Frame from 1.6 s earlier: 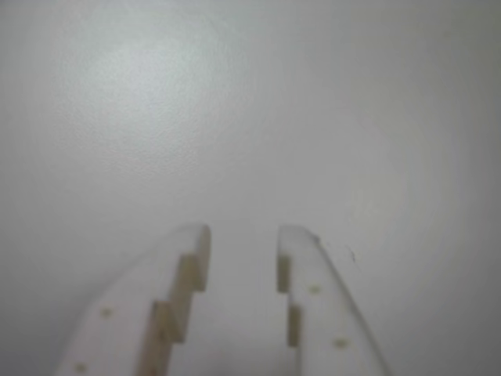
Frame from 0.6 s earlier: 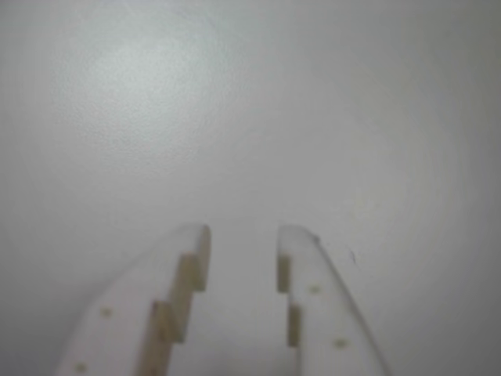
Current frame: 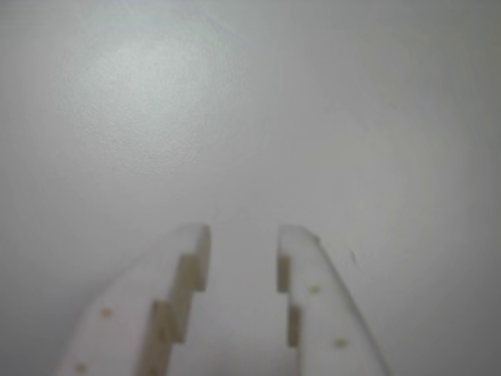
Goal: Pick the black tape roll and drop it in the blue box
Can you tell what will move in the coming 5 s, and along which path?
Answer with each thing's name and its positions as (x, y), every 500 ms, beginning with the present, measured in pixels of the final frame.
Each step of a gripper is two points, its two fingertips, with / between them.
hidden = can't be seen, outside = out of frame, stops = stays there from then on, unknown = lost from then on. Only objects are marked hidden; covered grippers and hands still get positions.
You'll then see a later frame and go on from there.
black tape roll: hidden hidden hidden hidden hidden hidden hidden (250, 33) (241, 94) (234, 160) (265, 188)
white robot gripper: (204, 226)/(286, 226) (204, 226)/(286, 226) (204, 226)/(286, 226) (204, 226)/(286, 226) (204, 226)/(286, 226) (204, 225)/(286, 226) (204, 225)/(286, 226) (204, 224)/(286, 226) (204, 224)/(286, 225) (201, 223)/(286, 225) (149, 222)/(286, 226)

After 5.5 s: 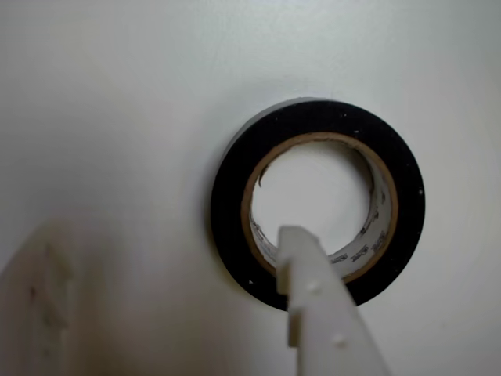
black tape roll: (318, 205) (311, 206) (274, 193) (268, 190) (272, 190) (273, 190) (273, 190) (310, 203) (368, 226) stops
white robot gripper: (64, 220)/(287, 227) (59, 219)/(287, 227) (57, 219)/(287, 227) (57, 219)/(287, 227) (57, 219)/(287, 227) (57, 219)/(287, 227) (74, 217)/(287, 227) (139, 219)/(287, 227) (200, 226)/(287, 227) stops

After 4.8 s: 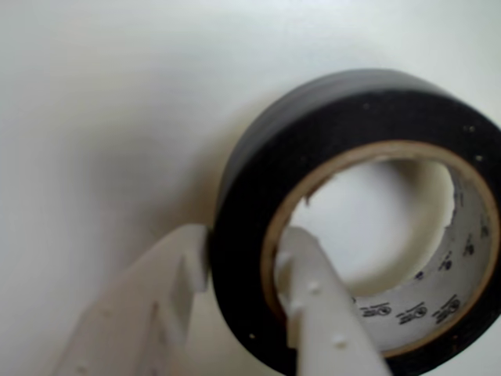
black tape roll: (369, 229) (369, 229) (369, 229) (369, 229) (369, 229) (369, 229) (362, 226) (349, 221) (316, 219) (322, 226) (320, 226)
white robot gripper: (203, 226)/(287, 227) (204, 226)/(287, 228) (204, 226)/(287, 228) (204, 226)/(287, 228) (204, 226)/(287, 228) (204, 226)/(287, 227) (202, 225)/(286, 227) (200, 225)/(285, 227) (184, 223)/(285, 226) (163, 220)/(285, 226) (165, 220)/(285, 226)

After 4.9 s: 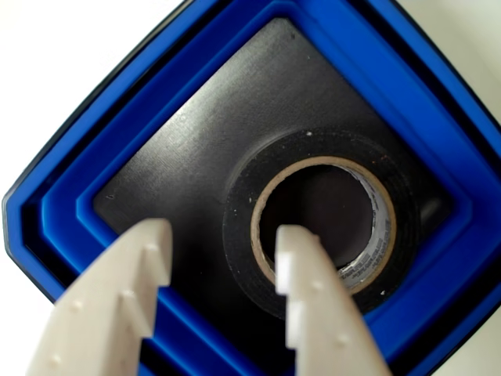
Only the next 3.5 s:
black tape roll: (322, 226) (315, 224) (326, 168) (349, 75) (363, 19) hidden hidden hidden
white robot gripper: (163, 220)/(285, 226) (172, 221)/(285, 226) (180, 222)/(286, 226) (189, 223)/(287, 226) (194, 223)/(287, 226) stops

